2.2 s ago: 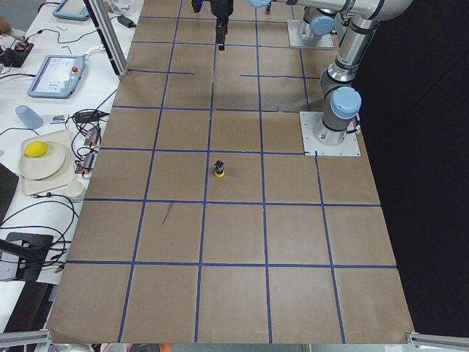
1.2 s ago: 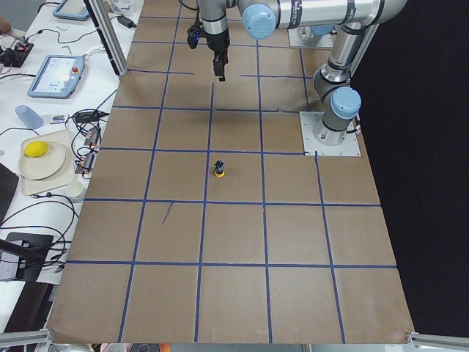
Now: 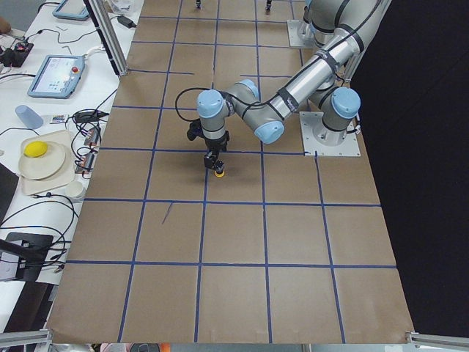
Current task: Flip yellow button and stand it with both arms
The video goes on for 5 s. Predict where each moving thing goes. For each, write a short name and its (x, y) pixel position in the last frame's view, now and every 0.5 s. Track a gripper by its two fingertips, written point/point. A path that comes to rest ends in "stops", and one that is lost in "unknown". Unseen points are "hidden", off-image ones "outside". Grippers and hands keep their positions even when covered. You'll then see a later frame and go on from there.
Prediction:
yellow push button with black body: (219, 169) (219, 169) (219, 169) (218, 163) (215, 150) (213, 114) (210, 68) hidden hidden hidden hidden
robot's left gripper: (215, 169)/(224, 152) (213, 173)/(223, 157) (213, 174)/(223, 158) (215, 172)/(221, 163) (212, 159)/(217, 152) (213, 117)/(218, 110) (212, 63)/(214, 54) (220, 21)/(221, 11) (227, 6)/outside (230, 3)/outside (231, 3)/outside
robot's right gripper: outside outside outside outside outside outside (246, 1)/outside outside outside outside outside

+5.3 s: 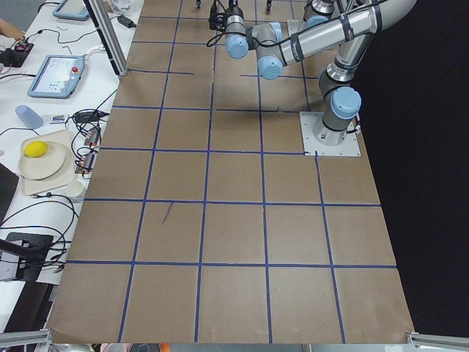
robot's left gripper: (230, 3)/outside (230, 2)/outside (230, 2)/outside (230, 2)/outside (231, 2)/outside (231, 3)/outside (231, 9)/outside (224, 35)/(225, 15) (222, 63)/(223, 43) (223, 66)/(225, 50) (219, 58)/(223, 46)

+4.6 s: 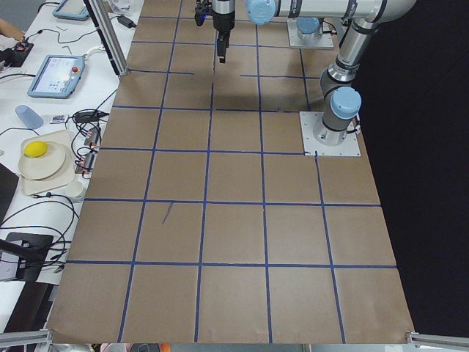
robot's left gripper: (223, 64)/(226, 50) (218, 57)/(223, 45) (218, 52)/(221, 38) (221, 49)/(222, 34) stops
robot's right gripper: outside outside outside (229, 1)/outside (230, 2)/(225, 1) (234, 3)/(229, 2) (236, 3)/(230, 2) (238, 2)/(229, 1) outside outside outside

